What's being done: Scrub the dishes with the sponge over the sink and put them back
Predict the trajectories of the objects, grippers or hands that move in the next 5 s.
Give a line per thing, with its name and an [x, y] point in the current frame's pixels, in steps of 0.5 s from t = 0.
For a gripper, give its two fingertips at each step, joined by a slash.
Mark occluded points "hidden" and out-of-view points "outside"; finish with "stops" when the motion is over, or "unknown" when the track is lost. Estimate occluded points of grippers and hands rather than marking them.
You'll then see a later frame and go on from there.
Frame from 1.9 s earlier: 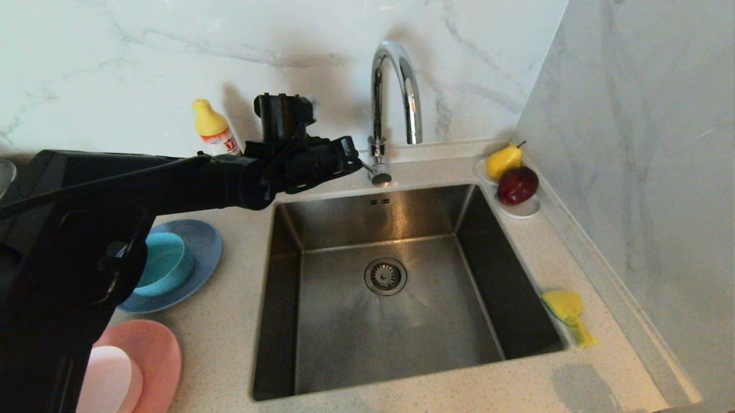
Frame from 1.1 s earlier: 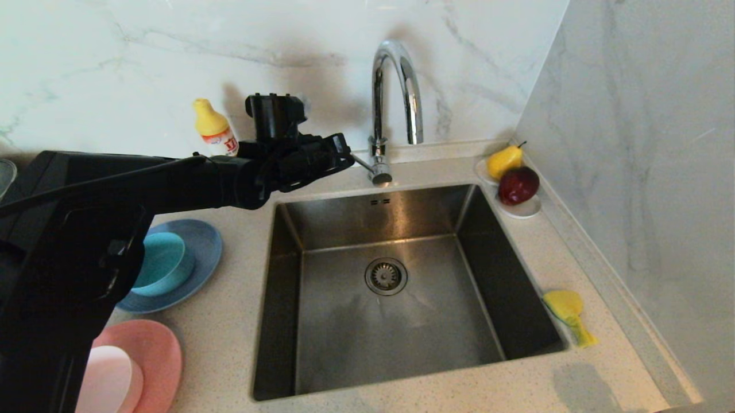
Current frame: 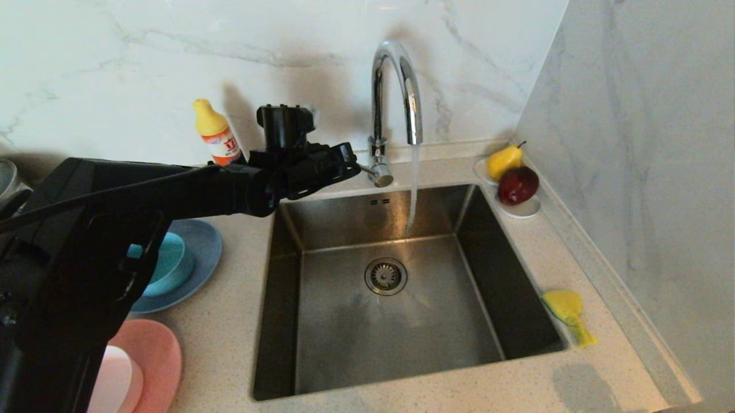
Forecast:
robot's left gripper: [351, 158]/[352, 157] [357, 161]/[358, 161] [340, 148]/[340, 148] [283, 85]/[284, 85] [89, 29]/[90, 28] outside outside outside stops

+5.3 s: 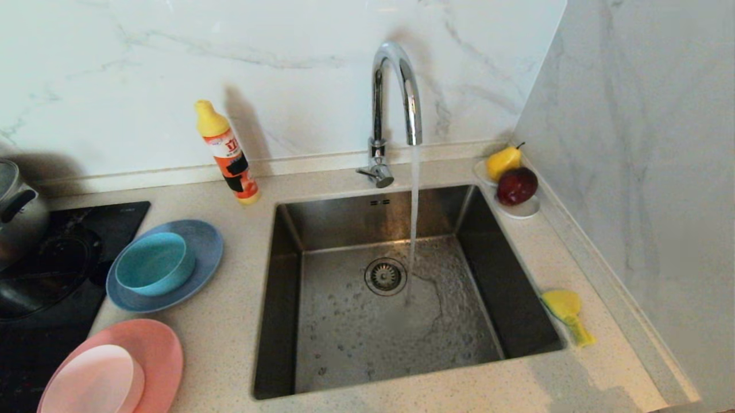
yellow and green sponge: [567, 315] [567, 315] [567, 315] [567, 315] [567, 315] [567, 315] [567, 315] [568, 315] [573, 313] [579, 311] [585, 311]
robot's right gripper: outside outside [697, 363]/[698, 362] [620, 346]/[623, 345] [583, 360]/[620, 352] [571, 351]/[617, 341] [559, 340]/[609, 330] [565, 334]/[599, 328] [583, 326]/[584, 326] [586, 327]/[587, 327] [593, 323]/[594, 323]

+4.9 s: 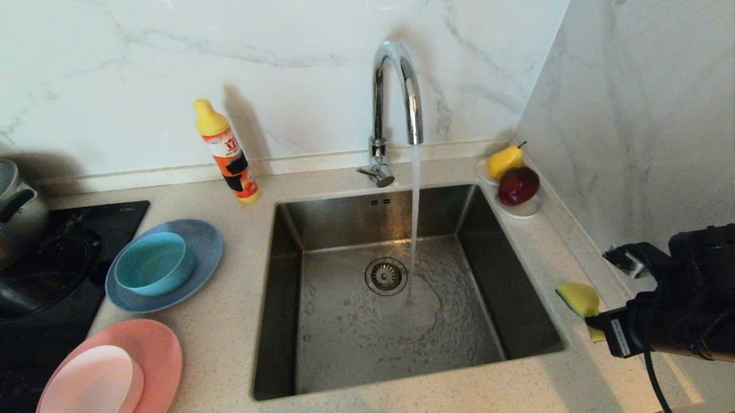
yellow and green sponge: [583, 310] [591, 316] [598, 322] [589, 339] [580, 355] [570, 345] [562, 339] [548, 335] [536, 333] [531, 329] [528, 324]
robot's left gripper: outside outside outside outside outside outside [28, 275]/[29, 275] [83, 262]/[84, 261] [89, 279]/[124, 259] [98, 281]/[145, 251] [106, 283]/[156, 251]
robot's right gripper: [593, 321]/[594, 321] [603, 341]/[604, 341] [605, 332]/[606, 331] [581, 340]/[582, 340] [586, 363]/[587, 362] [580, 356]/[581, 355] [571, 348]/[572, 348] [549, 337]/[550, 336] [544, 341]/[545, 340] [540, 339]/[541, 339] [535, 334]/[536, 334]

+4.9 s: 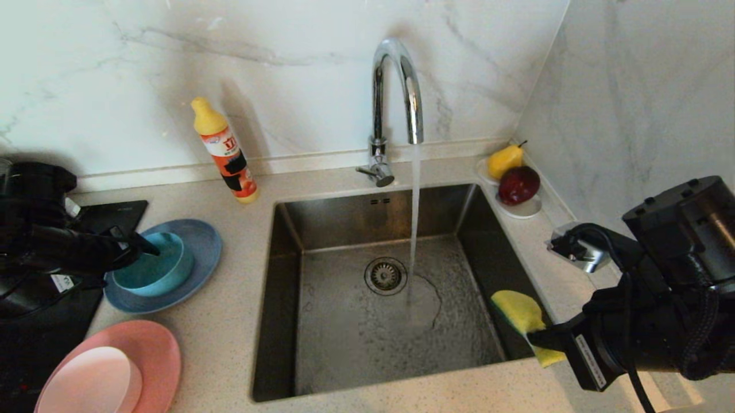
yellow and green sponge: [527, 326] [529, 321] [527, 319] [525, 319] [524, 318] [522, 318] [522, 316] [526, 311] [534, 307] [544, 298] [550, 298]
teal bowl: [154, 265] [149, 266] [146, 267] [149, 262] [152, 257] [151, 250] [119, 221] [75, 165] [112, 165] [250, 211] [336, 227]
robot's left gripper: [104, 284]/[154, 252] [110, 280]/[161, 249] [107, 279]/[159, 248] [109, 285]/[161, 254] [129, 272]/[142, 264] [128, 270]/[130, 268] [99, 241]/[101, 240] [42, 174]/[44, 173] [95, 176]/[97, 176] [237, 209]/[238, 209] [323, 228]/[325, 228]
robot's right gripper: [535, 335]/[536, 334] [537, 329]/[538, 329] [535, 327]/[536, 327] [532, 327]/[533, 326] [530, 325]/[531, 325] [530, 324]/[531, 323] [530, 322]/[531, 322] [532, 318]/[533, 318] [542, 313]/[543, 313] [551, 306]/[552, 306] [557, 307]/[558, 307]

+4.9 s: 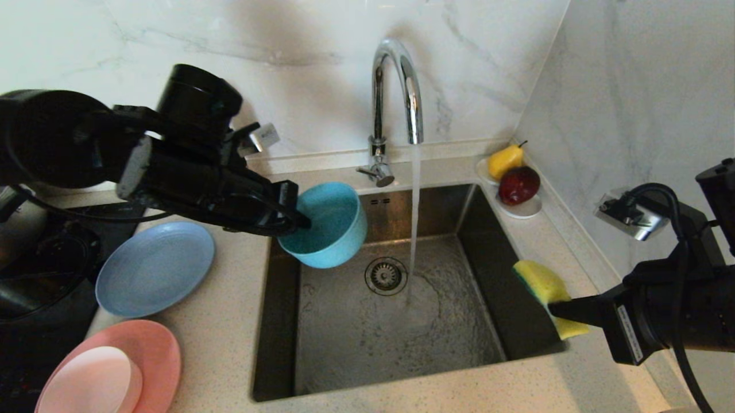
yellow and green sponge: [549, 298] [552, 298] [550, 296] [549, 295] [548, 293] [550, 299] [547, 308] [540, 309] [539, 312] [535, 312] [530, 312]
teal bowl: [323, 225] [374, 233] [395, 235] [402, 241] [400, 245] [374, 228] [338, 201] [316, 141] [306, 97] [285, 67] [266, 39]
robot's left gripper: [304, 224]/[306, 224] [357, 234]/[358, 234] [369, 230]/[370, 229] [376, 240]/[377, 239] [377, 244]/[378, 244] [345, 227]/[346, 227] [303, 200]/[305, 200] [280, 132]/[283, 132] [273, 90]/[275, 90] [251, 48]/[254, 47] [230, 31]/[233, 30]
robot's right gripper: [556, 306]/[557, 306] [559, 306]/[560, 306] [557, 303]/[558, 303] [556, 303]/[557, 303] [554, 299]/[555, 299] [558, 307]/[559, 307] [553, 316]/[554, 316] [547, 318]/[548, 318] [547, 319]/[548, 319] [540, 319]/[541, 319] [537, 319]/[538, 319]

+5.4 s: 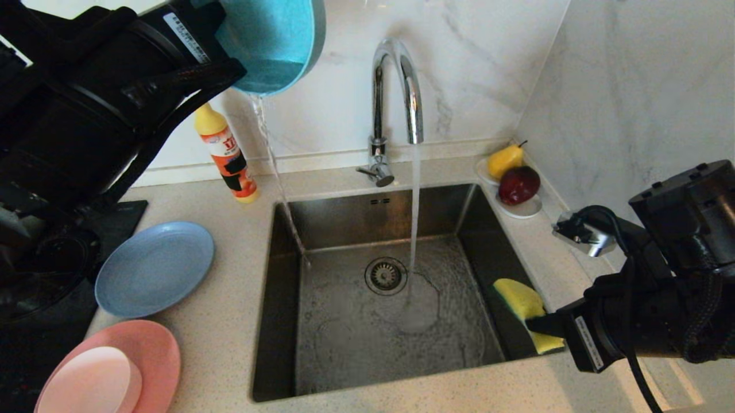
yellow and green sponge: [527, 314] [525, 315] [520, 322] [492, 346] [438, 362] [385, 347] [355, 333] [358, 313] [350, 306] stops
teal bowl: [257, 25] [251, 30] [287, 169] [300, 259] [304, 285] [320, 284] [327, 290] [328, 300] stops
robot's left gripper: [213, 14]/[216, 13] [213, 18]/[215, 17] [273, 161]/[275, 161] [275, 249]/[277, 250] [282, 272]/[284, 272] [295, 260]/[297, 261] [299, 266]/[301, 267] [301, 272]/[303, 273] stops
robot's right gripper: [534, 321]/[535, 321] [532, 323]/[533, 323] [531, 325]/[531, 324] [503, 348]/[503, 347] [446, 373]/[447, 372] [377, 344]/[378, 343] [356, 335]/[357, 335] [354, 309]/[356, 309] [350, 307]/[351, 307] [350, 312]/[351, 312] [345, 299]/[346, 300]

